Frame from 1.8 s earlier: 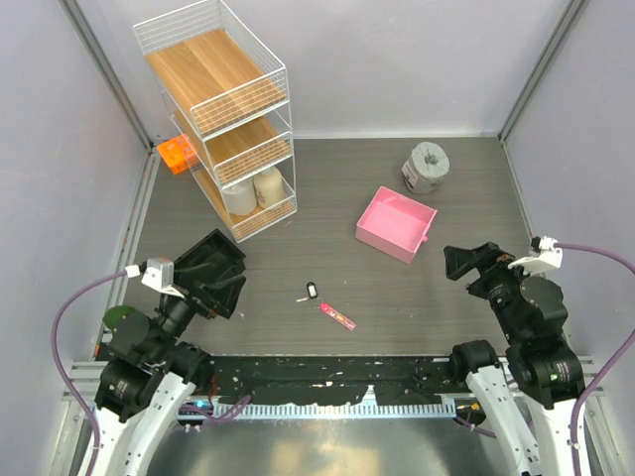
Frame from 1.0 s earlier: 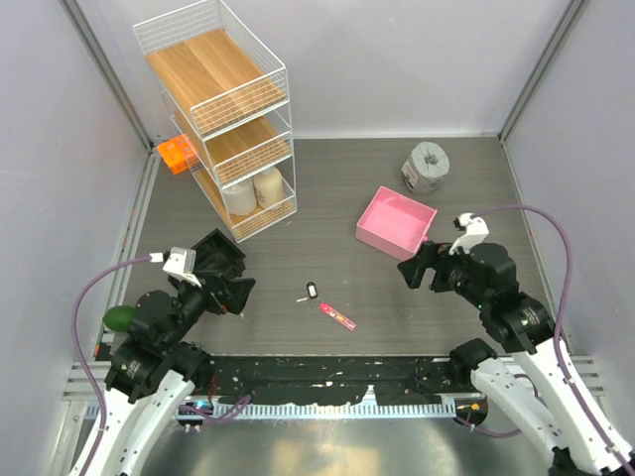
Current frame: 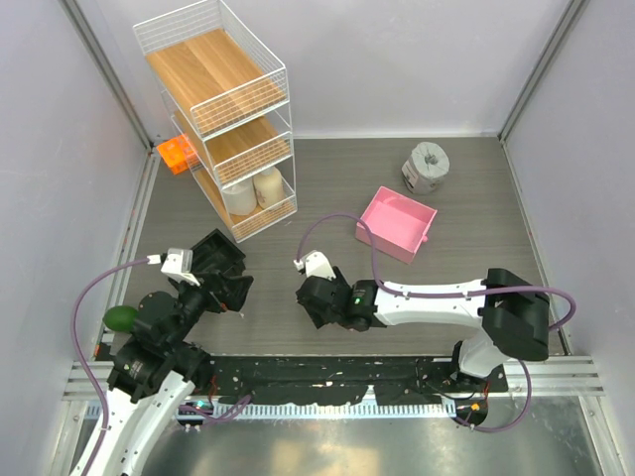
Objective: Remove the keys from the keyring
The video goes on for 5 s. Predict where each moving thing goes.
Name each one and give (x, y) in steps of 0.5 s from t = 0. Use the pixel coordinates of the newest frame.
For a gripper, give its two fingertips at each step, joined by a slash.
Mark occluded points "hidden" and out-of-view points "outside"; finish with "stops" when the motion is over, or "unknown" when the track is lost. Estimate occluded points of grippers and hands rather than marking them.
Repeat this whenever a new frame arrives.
pink strap with keyring: hidden (336, 315) (335, 312) (338, 295) (340, 287) (339, 291) (344, 294) (310, 295) (290, 307) (286, 294) (291, 308)
key with black tag: hidden (309, 292) hidden (323, 278) (323, 279) (323, 285) (314, 278) (301, 282) (293, 294) hidden hidden
robot's left gripper: (221, 273)/(250, 275) (220, 274)/(250, 276) (235, 280)/(264, 283) (270, 267)/(290, 282) (305, 266)/(317, 303) (321, 265)/(334, 304) (327, 269)/(327, 270) (307, 281)/(308, 282) (298, 296)/(299, 297) (291, 287)/(292, 288) (275, 300)/(275, 300)
robot's right gripper: (317, 311)/(337, 297) (324, 316)/(340, 307) (334, 309)/(335, 308) (338, 287)/(339, 286) (339, 273)/(339, 272) (336, 280)/(337, 280) (336, 285)/(337, 284) (342, 308)/(360, 293) (335, 314)/(345, 294) (321, 302)/(329, 281) (309, 302)/(316, 286)

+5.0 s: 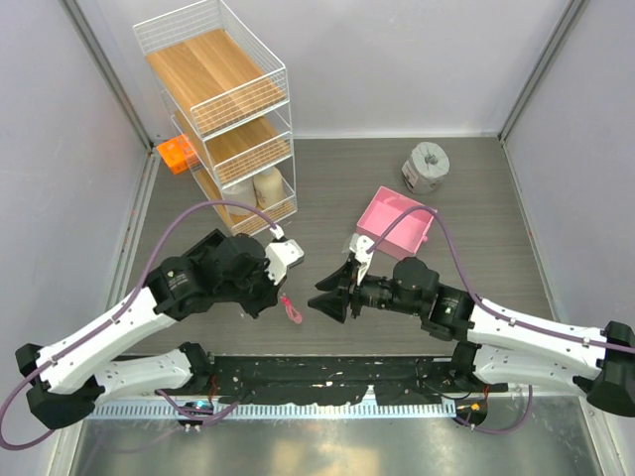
pink strap with keyring: (291, 308) (288, 313) (292, 316) (295, 318) (298, 320) (302, 323) (304, 321) (306, 328) (306, 333) (308, 336) (311, 337)
robot's left gripper: (275, 300)/(275, 301) (276, 306)/(277, 307) (278, 311)/(278, 311) (278, 311)/(278, 311) (285, 315)/(286, 316) (292, 321)/(293, 321) (292, 321)/(292, 322) (292, 324)/(292, 324) (293, 326)/(293, 327) (296, 328)/(296, 329) (305, 326)/(305, 327)
robot's right gripper: (309, 302)/(316, 286) (290, 313)/(294, 295) (283, 309)/(286, 296) (288, 303)/(289, 303) (299, 306)/(299, 306) (303, 309)/(303, 309) (304, 310)/(304, 310) (302, 322)/(302, 321) (303, 328)/(303, 327) (302, 332)/(302, 332) (303, 324)/(303, 324)

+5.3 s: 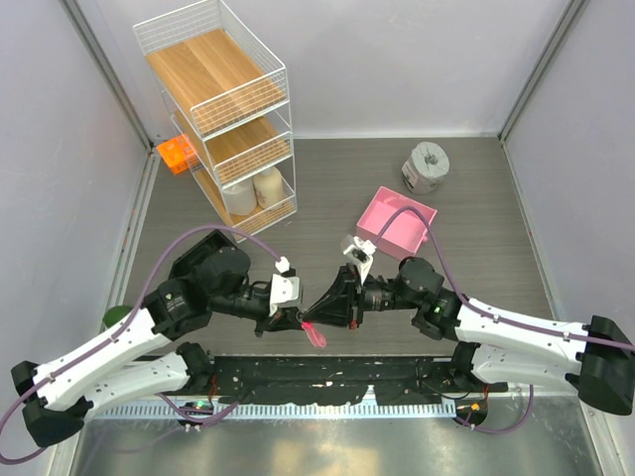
robot's right gripper: (303, 317)/(303, 317) (313, 316)/(313, 300) (318, 316)/(322, 292) (320, 329)/(318, 303) (314, 326)/(312, 311) (312, 326)/(311, 320) (313, 322)/(313, 322) (315, 315)/(315, 315) (320, 301)/(322, 281) (321, 313)/(323, 284) (317, 329)/(314, 311)

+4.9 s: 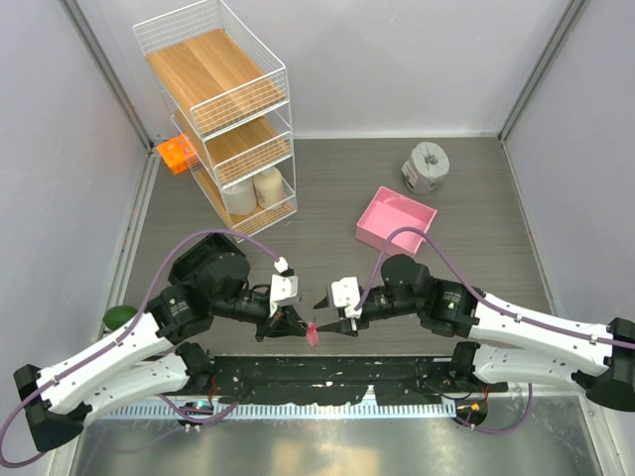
pink strap with keyring: (312, 333) (312, 334) (312, 334) (314, 334) (307, 334) (309, 336) (310, 340) (313, 330) (315, 307) (354, 259) (349, 245)
robot's left gripper: (306, 331)/(306, 332) (306, 332)/(306, 333) (306, 332)/(306, 333) (307, 332)/(307, 333) (307, 332)/(307, 333) (307, 333)/(307, 333) (305, 333)/(305, 334) (305, 333)/(305, 334) (307, 329)/(307, 330) (314, 291)/(314, 292) (302, 257)/(310, 261)
robot's right gripper: (317, 328)/(314, 308) (314, 330)/(311, 320) (313, 325)/(313, 325) (312, 318)/(312, 318) (321, 323)/(323, 296) (312, 330)/(310, 308) (313, 332)/(312, 326) (314, 323)/(314, 323) (323, 295)/(323, 295) (364, 255)/(364, 255) (344, 236)/(359, 232)

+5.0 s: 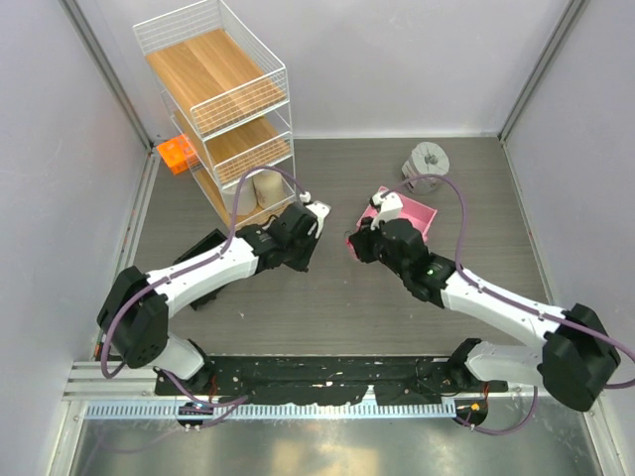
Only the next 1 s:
pink strap with keyring: (351, 245) (324, 251) (320, 252)
robot's left gripper: (304, 260)/(308, 262) (270, 239)/(304, 253) (195, 250)/(234, 253)
robot's right gripper: (351, 237)/(355, 236) (365, 212)/(398, 213) (440, 232)/(475, 232)

